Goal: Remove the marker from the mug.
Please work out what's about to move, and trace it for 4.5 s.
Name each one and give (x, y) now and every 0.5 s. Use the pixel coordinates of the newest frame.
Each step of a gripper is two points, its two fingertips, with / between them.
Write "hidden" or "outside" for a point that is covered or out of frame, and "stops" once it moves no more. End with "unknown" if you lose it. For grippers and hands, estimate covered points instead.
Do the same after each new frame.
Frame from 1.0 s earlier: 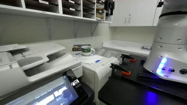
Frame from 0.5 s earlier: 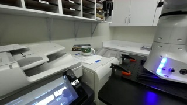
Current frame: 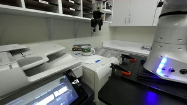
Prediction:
marker with red cap: hidden hidden hidden hidden hidden hidden (91, 45) (99, 49) (99, 55) (97, 58)
gripper: (100, 30)/(95, 31) (93, 41)/(89, 43) (91, 46)/(88, 47) (90, 47)/(86, 48) (89, 49)/(86, 50) (88, 48)/(86, 48) (93, 39)/(91, 40) (103, 46)/(101, 47) (101, 56)/(98, 57) (99, 57)/(96, 58)

